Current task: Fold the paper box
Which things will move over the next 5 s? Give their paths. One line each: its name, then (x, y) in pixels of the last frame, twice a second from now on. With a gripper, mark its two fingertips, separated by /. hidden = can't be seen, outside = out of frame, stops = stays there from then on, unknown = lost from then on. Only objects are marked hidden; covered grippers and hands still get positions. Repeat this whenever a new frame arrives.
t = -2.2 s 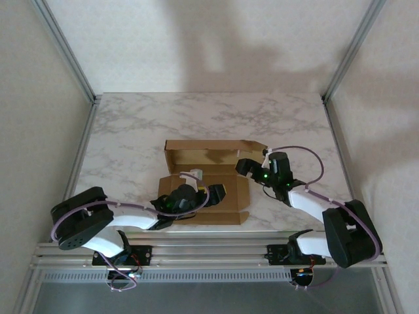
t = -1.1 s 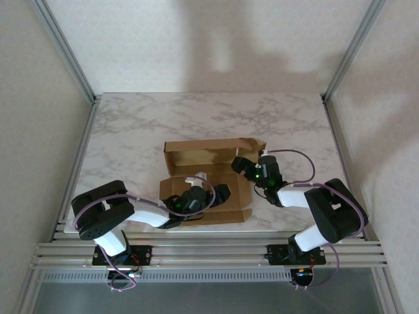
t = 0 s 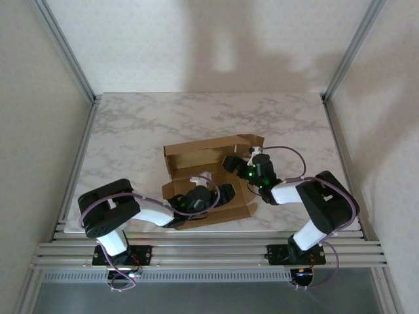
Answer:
robot's left gripper: (217, 194)/(233, 189) (217, 194)/(233, 189) (213, 196)/(229, 191) (206, 195)/(223, 191) (206, 197)/(224, 192) (207, 197)/(224, 192) (208, 197)/(225, 193) (210, 197)/(227, 193) (210, 197)/(227, 193) (223, 178)/(240, 181) (201, 128)/(223, 129)
robot's right gripper: (225, 160)/(237, 166) (223, 160)/(236, 166) (230, 160)/(245, 166) (230, 158)/(245, 164) (231, 157)/(247, 162) (227, 157)/(242, 162) (221, 157)/(235, 161) (217, 158)/(231, 161) (215, 158)/(228, 161) (217, 160)/(227, 162) (218, 160)/(227, 163)

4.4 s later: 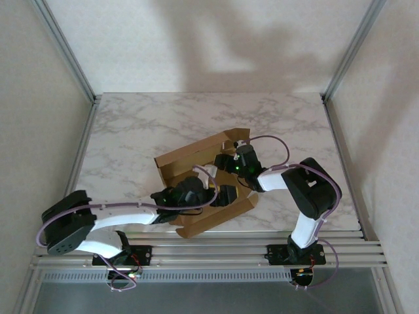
brown cardboard box: (204, 183) (203, 184) (203, 185) (202, 186) (202, 185) (202, 185) (201, 185) (196, 186) (192, 189) (191, 192) (191, 194)
robot's left gripper: (219, 187)/(236, 189) (208, 137)/(227, 138) (198, 130)/(218, 132) (201, 133)/(218, 136) (201, 133)/(218, 136) (202, 133)/(219, 136) (203, 132)/(220, 136) (203, 132)/(220, 135) (202, 132)/(219, 134) (198, 136)/(214, 134) (192, 139)/(209, 135)
robot's right gripper: (216, 159)/(228, 162) (217, 160)/(227, 163) (219, 162)/(228, 164) (221, 165)/(230, 167) (235, 158)/(248, 156) (241, 135)/(258, 131) (240, 141)/(251, 137) (241, 148)/(242, 147) (232, 156)/(233, 155) (226, 158)/(226, 158) (219, 160)/(219, 160)

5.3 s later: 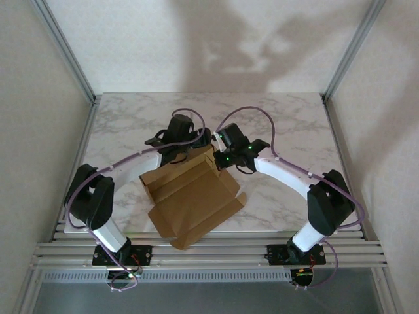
robot's left gripper: (190, 137)/(207, 134) (180, 132)/(198, 132) (186, 136)/(202, 139) (186, 134)/(202, 136) (185, 134)/(202, 135) (185, 134)/(202, 135) (186, 134)/(202, 136) (187, 135)/(203, 136) (191, 136)/(205, 136) (194, 136)/(207, 137) (195, 136)/(207, 137)
robot's right gripper: (218, 159)/(218, 159) (210, 154)/(210, 153) (209, 153)/(209, 153) (209, 154)/(209, 154) (207, 155)/(211, 152) (220, 146)/(226, 143) (218, 157)/(223, 155) (207, 159)/(214, 156) (202, 160)/(210, 156) (201, 154)/(208, 150) (200, 151)/(205, 149)

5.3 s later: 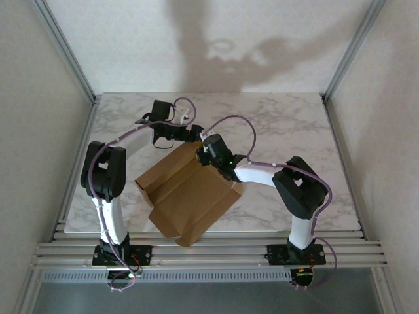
robot's left gripper: (194, 136)/(206, 136) (193, 135)/(206, 136) (193, 132)/(207, 132) (187, 130)/(202, 129) (187, 134)/(203, 131) (189, 136)/(205, 132) (193, 138)/(209, 133) (190, 137)/(207, 133) (176, 127)/(196, 126) (167, 147)/(188, 151) (167, 148)/(189, 154)
robot's right gripper: (200, 149)/(204, 148) (198, 149)/(204, 147) (204, 160)/(211, 157) (211, 158)/(211, 158) (209, 154)/(209, 154) (203, 152)/(203, 152) (203, 149)/(203, 149) (203, 149)/(203, 149) (222, 158)/(230, 160) (238, 174)/(247, 174) (237, 175)/(247, 175)

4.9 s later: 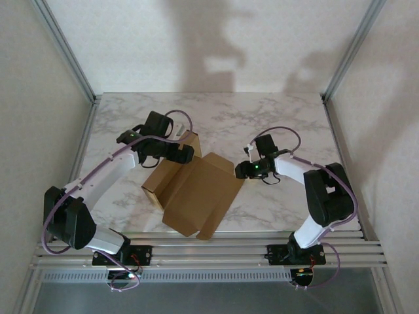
brown cardboard box: (192, 186) (192, 186) (189, 184) (189, 179) (191, 170) (194, 161) (189, 158) (184, 165) (185, 174) (200, 186) (199, 184)
robot's left gripper: (168, 148)/(190, 154) (166, 150)/(188, 156) (166, 151)/(188, 157) (168, 129)/(191, 134) (170, 129)/(192, 134) (178, 143)/(197, 147) (182, 151)/(200, 153) (184, 159)/(202, 158) (191, 166)/(208, 166) (193, 161)/(209, 159) (175, 155)/(192, 152)
robot's right gripper: (237, 175)/(247, 175) (235, 171)/(244, 171) (238, 173)/(241, 172) (240, 172)/(240, 172) (245, 161)/(245, 161) (245, 146)/(253, 146) (233, 137)/(252, 141) (221, 148)/(237, 156) (208, 125)/(222, 135) (195, 121)/(211, 127) (209, 154)/(225, 150)

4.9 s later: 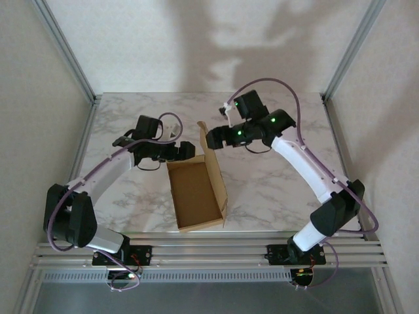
brown cardboard box: (198, 186) (204, 179) (209, 172) (209, 171) (209, 171) (209, 171) (208, 172) (208, 173) (211, 169) (214, 165) (217, 162)
robot's left gripper: (179, 156)/(195, 153) (170, 150)/(186, 148) (166, 143)/(183, 144) (160, 131)/(178, 138) (163, 118)/(177, 129) (173, 122)/(181, 132) (182, 127)/(187, 134) (185, 132)/(187, 134) (180, 137)/(182, 137) (178, 138)/(179, 138) (181, 143)/(182, 143)
robot's right gripper: (209, 143)/(226, 141) (213, 161)/(219, 157) (209, 138)/(213, 133) (209, 140)/(225, 124) (235, 165)/(259, 157) (239, 178)/(255, 176) (239, 178)/(249, 177) (248, 174)/(253, 174) (251, 165)/(252, 165) (251, 148)/(251, 148) (252, 147)/(252, 147)

